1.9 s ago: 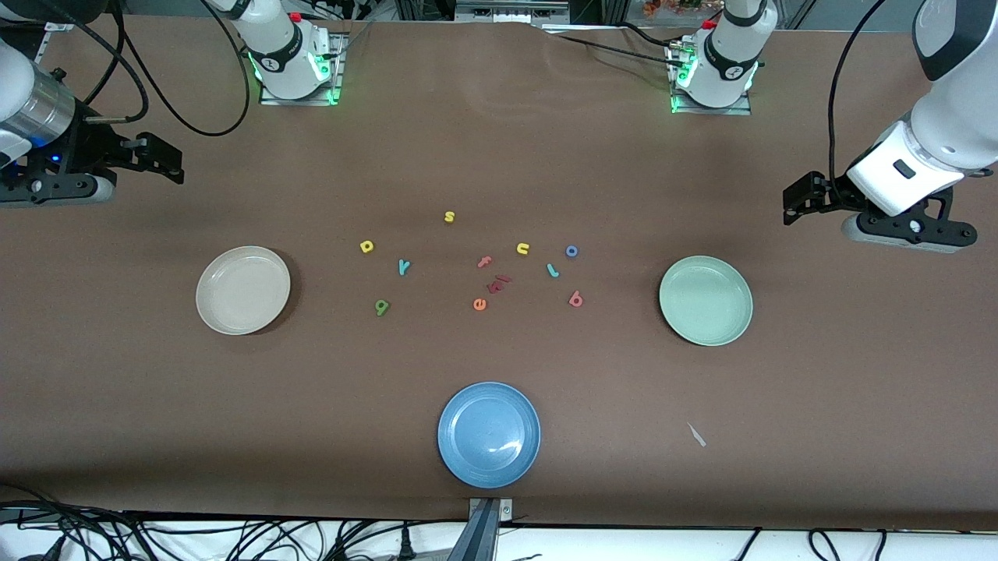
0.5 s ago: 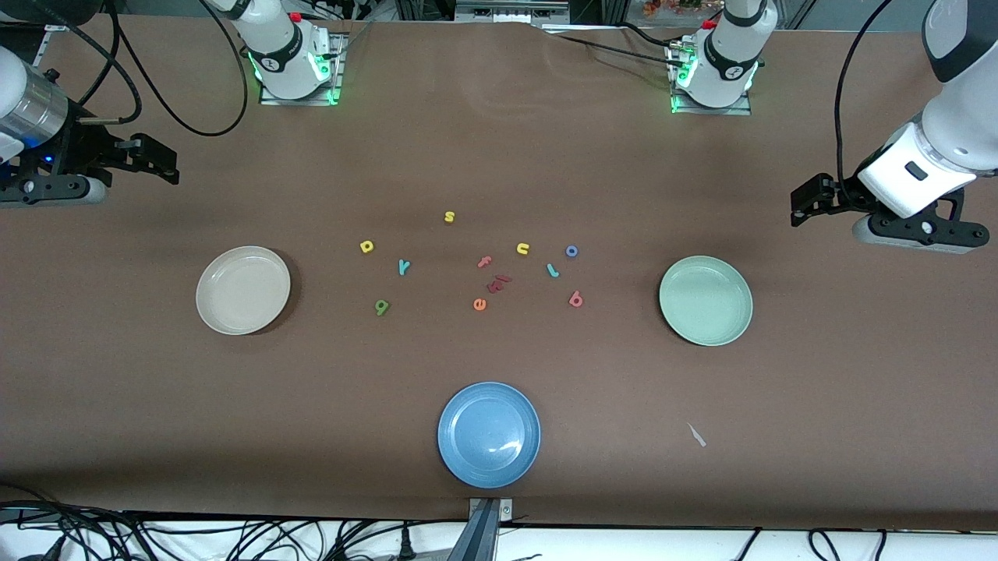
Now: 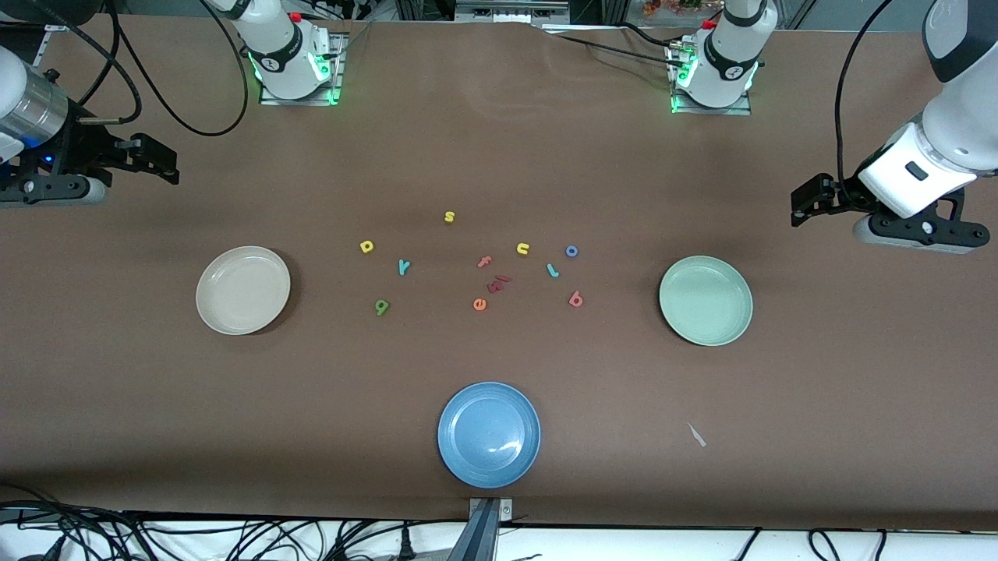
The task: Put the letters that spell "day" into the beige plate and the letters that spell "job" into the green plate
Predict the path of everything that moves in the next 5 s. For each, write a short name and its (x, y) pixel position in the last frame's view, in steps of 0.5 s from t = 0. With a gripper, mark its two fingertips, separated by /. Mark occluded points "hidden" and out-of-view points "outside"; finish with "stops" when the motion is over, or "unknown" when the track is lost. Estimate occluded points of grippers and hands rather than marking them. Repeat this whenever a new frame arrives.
robot's left gripper: (795, 220)/(856, 227) (795, 220)/(856, 227) (792, 220)/(853, 227) (795, 220)/(855, 227) (796, 220)/(856, 227) (794, 220)/(855, 227) (794, 220)/(855, 227) (794, 220)/(855, 227) (794, 220)/(855, 227) (791, 228)/(853, 237) (696, 264)/(747, 278)
robot's right gripper: (114, 181)/(174, 179) (114, 181)/(174, 179) (114, 181)/(174, 179) (114, 181)/(174, 179) (114, 181)/(175, 179) (114, 180)/(175, 178) (115, 180)/(175, 177) (115, 180)/(175, 177) (116, 181)/(176, 178) (124, 179)/(184, 176) (146, 173)/(204, 168)

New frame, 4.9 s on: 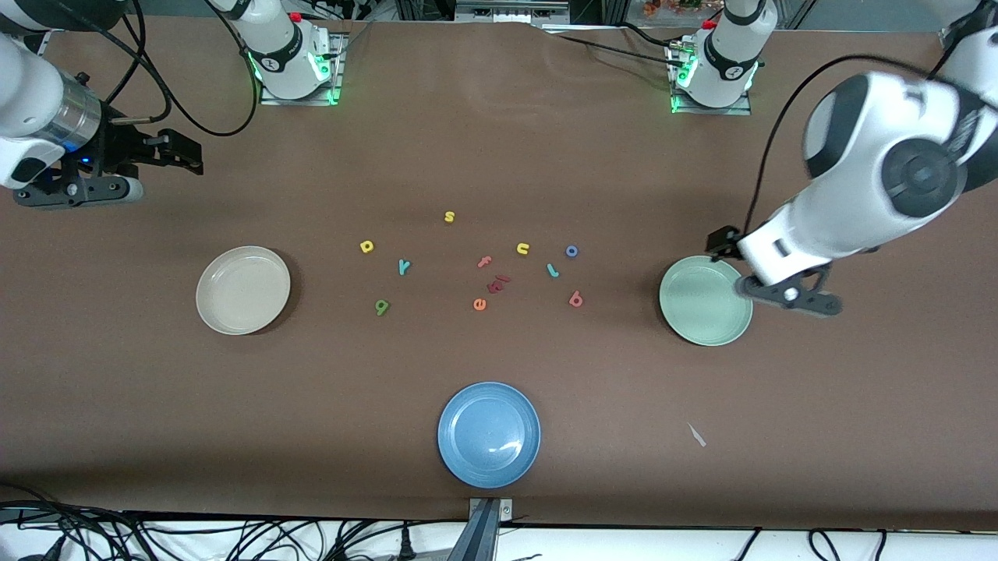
robot's left gripper: (715, 257)/(768, 270) (638, 281)/(687, 296) (590, 298)/(637, 304) (561, 301)/(597, 303) (558, 306)/(586, 308) (561, 301)/(588, 303) (569, 303)/(581, 303) (623, 307)/(636, 308) (710, 321)/(722, 324) (693, 315)/(709, 319) (673, 314)/(716, 324)
robot's right gripper: (140, 174)/(199, 169) (195, 171)/(253, 161) (277, 172)/(332, 171) (343, 219)/(390, 219) (368, 246)/(409, 251) (380, 255)/(419, 260) (389, 259)/(424, 263) (392, 261)/(418, 265) (398, 264)/(411, 266) (398, 269)/(409, 270) (357, 280)/(368, 281)

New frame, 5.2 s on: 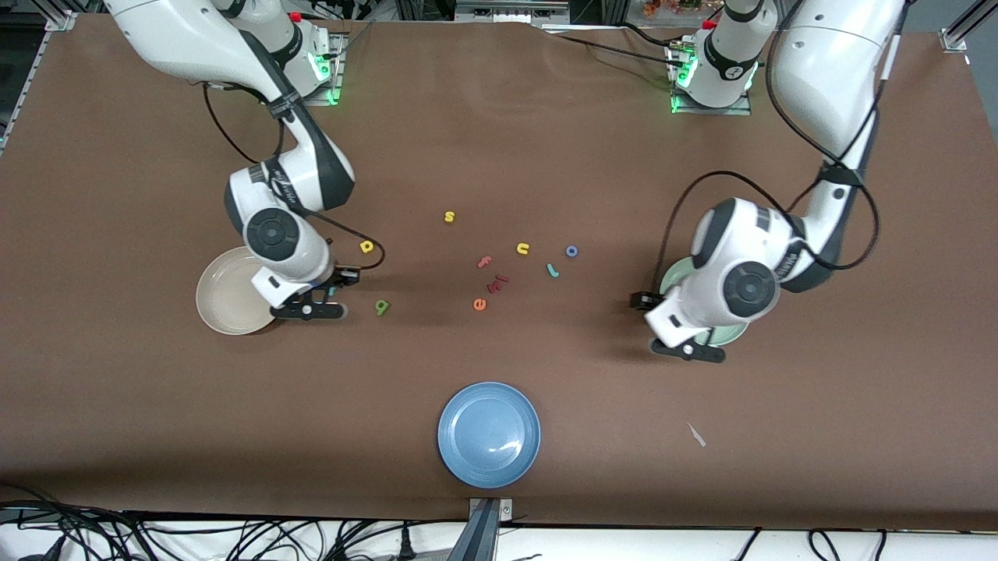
teal letter j: (552, 270) (552, 270) hidden hidden hidden hidden hidden hidden hidden (685, 287) (685, 287)
robot's left gripper: (638, 305)/(682, 311) (571, 291)/(611, 281) (543, 284)/(574, 267) (542, 278)/(562, 266) (545, 276)/(549, 273) (550, 276)/(554, 273) (612, 281)/(617, 279) (672, 287)/(677, 286) (672, 288)/(692, 285) (591, 273)/(630, 260) (544, 256)/(580, 240)
robot's right gripper: (325, 284)/(337, 284) (271, 290)/(283, 288) (234, 296)/(256, 289) (268, 289)/(308, 284) (310, 272)/(349, 270) (336, 256)/(374, 254) (349, 246)/(386, 242) (343, 247)/(377, 242) (348, 247)/(371, 244) (356, 244)/(374, 243) (360, 244)/(372, 243)

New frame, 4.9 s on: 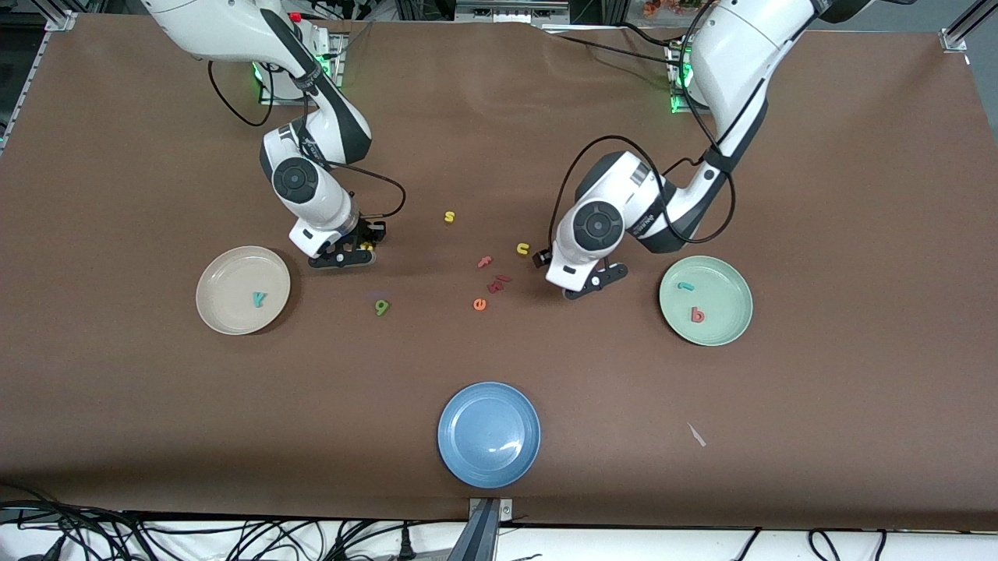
yellow letter d: (366, 246) (333, 262) (290, 279) (260, 303) hidden hidden hidden (262, 313) stops
robot's left gripper: (546, 259)/(583, 242) (545, 253)/(579, 238) (557, 253)/(580, 243) (560, 260)/(582, 250) (562, 258)/(575, 252) (573, 257)/(582, 253) (635, 269)/(646, 266) (701, 290)/(712, 289) (697, 296)/(724, 295) (710, 296)/(759, 292) (729, 286)/(785, 283)
robot's right gripper: (359, 244)/(372, 243) (339, 249)/(352, 248) (274, 275)/(288, 274) (235, 294)/(258, 289) (260, 296)/(303, 293) (316, 292)/(357, 299) (348, 295)/(387, 306) (364, 293)/(398, 305) (368, 297)/(396, 307) (374, 301)/(389, 306) (376, 303)/(387, 307)

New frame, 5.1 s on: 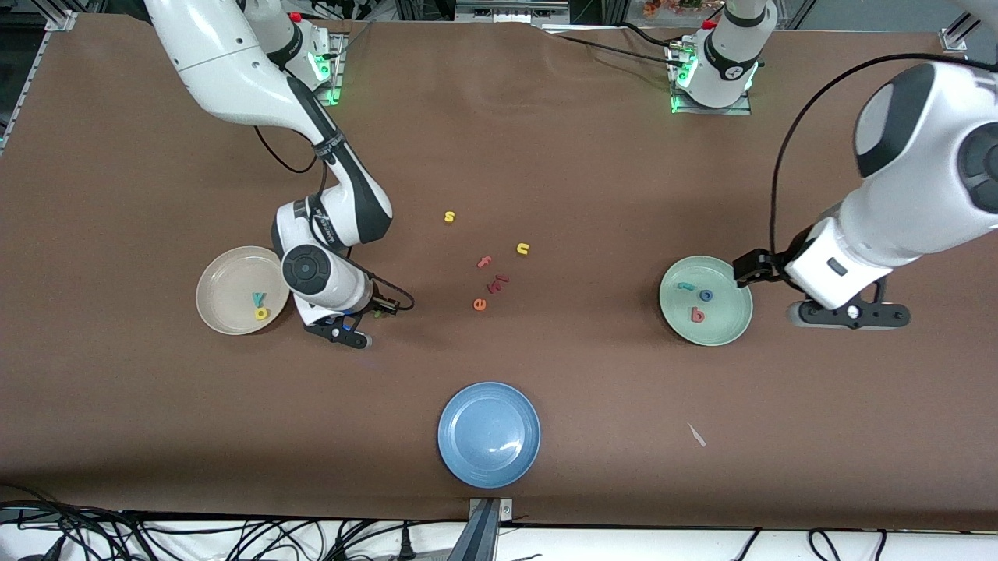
green letter a: (377, 310) (320, 303) (268, 293) (253, 296) (253, 296) hidden (253, 296) stops
robot's left gripper: (740, 281)/(798, 282) (760, 278)/(821, 282) (774, 244)/(836, 245) (791, 209)/(855, 217) (794, 195)/(859, 204) (786, 191)/(849, 201) stops
robot's right gripper: (373, 303)/(384, 307) (313, 295)/(326, 296) (254, 283)/(267, 281) (233, 287)/(265, 282) (256, 272)/(302, 270) (249, 244)/(298, 241) (197, 200)/(254, 195) (140, 170)/(200, 170) (102, 168)/(163, 171) (103, 176)/(164, 178) (99, 178)/(159, 181)

